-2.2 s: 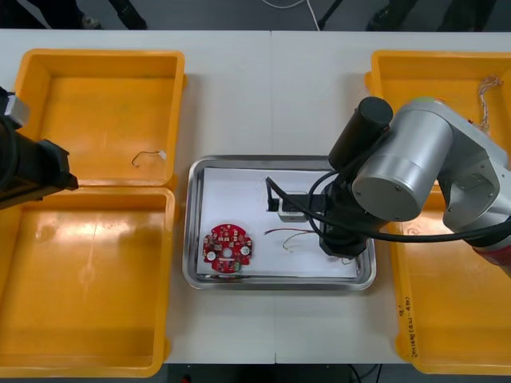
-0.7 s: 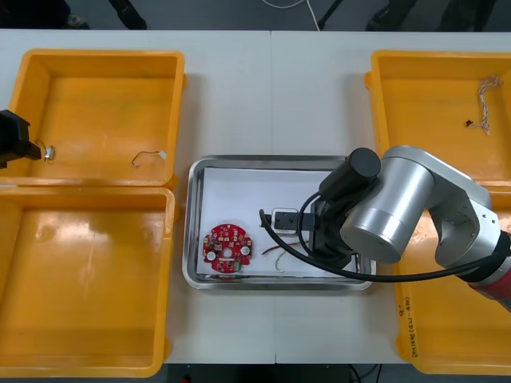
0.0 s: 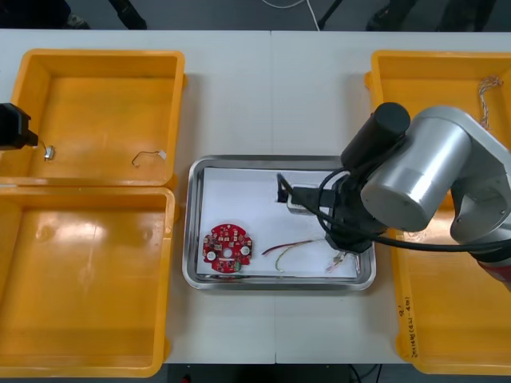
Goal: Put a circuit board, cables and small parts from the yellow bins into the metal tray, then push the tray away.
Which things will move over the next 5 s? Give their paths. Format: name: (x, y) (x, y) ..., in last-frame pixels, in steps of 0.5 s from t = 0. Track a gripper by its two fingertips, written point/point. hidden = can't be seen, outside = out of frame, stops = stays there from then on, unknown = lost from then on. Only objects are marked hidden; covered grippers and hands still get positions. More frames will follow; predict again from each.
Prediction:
small silver motor with short wires: (48, 152) (48, 152) (48, 152) hidden (49, 153) (55, 153) (69, 149) (84, 146) hidden hidden (91, 141)
left gripper: (34, 146)/(38, 140) (43, 152)/(49, 143) (51, 157)/(60, 146) (47, 159)/(56, 150) (47, 158)/(53, 151) (55, 156)/(59, 151) (69, 152)/(74, 148) (84, 148)/(90, 144) (89, 148)/(98, 142) (83, 145)/(95, 140) (66, 140)/(79, 137)
right gripper: (333, 223)/(338, 250) (346, 178)/(358, 196) (359, 132)/(378, 142) (419, 92)/(432, 89) (461, 90)/(472, 84) (476, 104)/(487, 99) (474, 106)/(489, 105) (471, 108)/(491, 111) (470, 112)/(491, 117) (468, 115)/(490, 122) (465, 116)/(488, 124)

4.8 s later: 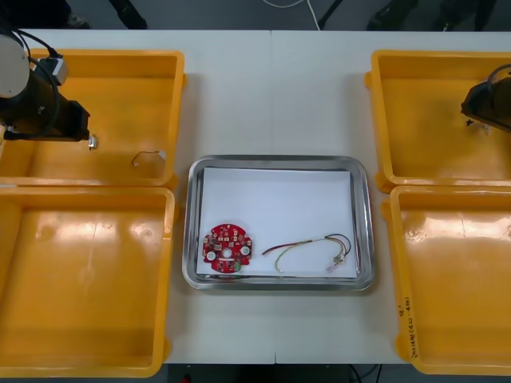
small silver motor with short wires: (91, 141) (91, 141) (91, 141) (91, 141) (91, 141) (91, 141) (91, 141) (92, 142) (91, 140) (83, 133) (74, 128)
gray-white twisted cable with black connector: (484, 105) (484, 105) (484, 105) (483, 106) (481, 108) (470, 113) (465, 129) (459, 135) (451, 141) (446, 144) (445, 144)
left gripper: (77, 140)/(89, 137) (64, 136)/(77, 134) (66, 131)/(80, 128) (75, 132)/(91, 129) (86, 138)/(103, 134) (87, 148)/(105, 144) (88, 148)/(105, 144) (91, 147)/(101, 143) (91, 143)/(97, 141) (83, 136)/(89, 134) (91, 135)/(97, 132)
right gripper: (465, 116)/(488, 124) (466, 118)/(488, 125) (465, 121)/(488, 128) (465, 124)/(485, 130) (466, 128)/(481, 130) (465, 125)/(472, 127) (462, 140)/(469, 141) (460, 137)/(466, 139) (452, 143)/(458, 146) (441, 146)/(456, 152) (436, 140)/(465, 151)

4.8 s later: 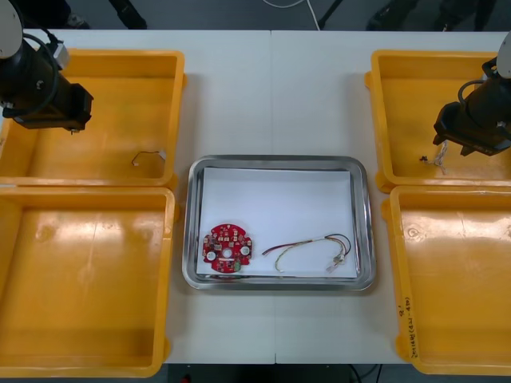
small silver motor with short wires: (74, 128) hidden hidden hidden hidden hidden hidden hidden (225, 188) stops
gray-white twisted cable with black connector: (445, 144) (445, 144) (445, 144) (445, 144) (445, 144) (445, 144) (445, 144) (445, 144) (445, 144) (446, 142) (458, 118)
left gripper: (73, 131)/(80, 128) (117, 140)/(123, 138) (160, 149)/(166, 147) (203, 159)/(209, 156) (221, 174)/(227, 172) (222, 183)/(229, 180) (220, 188)/(234, 184) (217, 191)/(242, 187) (204, 183)/(230, 179) (168, 163)/(196, 159) (146, 152)/(171, 148)
right gripper: (434, 144)/(463, 155) (438, 134)/(467, 145) (442, 124)/(471, 135) (446, 115)/(474, 125) (447, 120)/(476, 130) (443, 129)/(470, 140) (437, 134)/(463, 145) (430, 136)/(457, 147) (438, 139)/(453, 144) (444, 136)/(450, 139) (456, 109)/(463, 111)

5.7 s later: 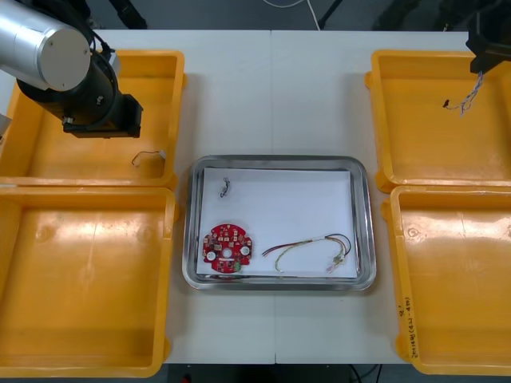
small silver motor with long curved wire: (149, 157) (149, 157) (149, 157) (149, 157) (151, 153) (153, 147) (148, 143) (140, 140) (115, 136) (105, 141) (104, 146)
gray-white twisted cable with black connector: (473, 84) (423, 100) (373, 117) (357, 153) hidden hidden hidden hidden (316, 202) stops
left gripper: (114, 136)/(137, 134) (124, 148)/(143, 143) (133, 159)/(148, 152) (140, 163)/(154, 154) (143, 164)/(157, 151) (146, 164)/(160, 147) (139, 160)/(152, 142) (130, 154)/(141, 137) (102, 148)/(114, 130) (90, 150)/(101, 134) (86, 152)/(99, 151)
right gripper: (473, 71)/(481, 73) (424, 95)/(432, 98) (375, 120)/(382, 123) (371, 164)/(376, 168) (353, 184)/(357, 190) (332, 200)/(335, 207) (325, 202)/(328, 209) (322, 202)/(324, 208) (319, 194)/(325, 216) (331, 194)/(337, 219) (339, 159)/(354, 175)

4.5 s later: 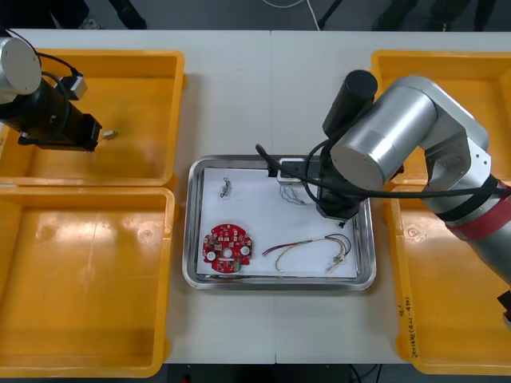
small silver motor with long curved wire: (105, 141) (104, 146) (104, 146) (104, 146) (104, 146) (104, 146) (104, 146) (110, 147) (119, 150) (128, 149) (145, 142)
left gripper: (90, 150)/(101, 134) (86, 152)/(99, 151) (84, 133)/(101, 133) (87, 124)/(107, 124) (95, 133)/(117, 133) (97, 136)/(120, 134) (98, 137)/(120, 135) (102, 139)/(117, 137) (106, 140)/(114, 139) (114, 138)/(122, 136) (130, 130)/(138, 128)
right gripper: (331, 194)/(337, 219) (339, 159)/(354, 175) (370, 124)/(391, 130) (421, 113)/(441, 110) (479, 148)/(489, 142) (503, 180)/(505, 188) (502, 184)/(503, 192) (497, 188)/(499, 196) (494, 192)/(495, 201) stops

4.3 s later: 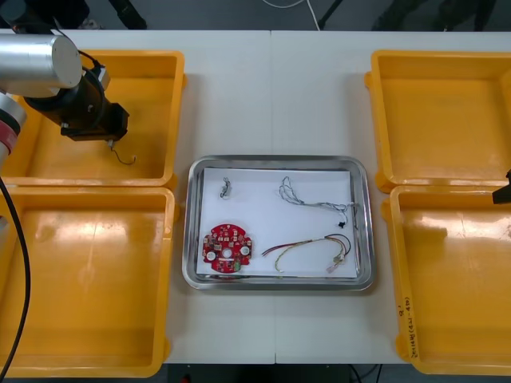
small silver motor with long curved wire: (121, 152) (138, 145) (156, 138) (173, 132) (212, 165) (250, 198) (255, 207) stops
left gripper: (108, 141)/(115, 140) (124, 133)/(132, 131) (140, 125)/(148, 123) (156, 117)/(165, 114) (194, 152)/(203, 150) (232, 188)/(240, 185) (240, 197)/(248, 194) (235, 199)/(255, 194) (221, 180)/(248, 173) (163, 135)/(195, 124) (102, 109)/(136, 99)

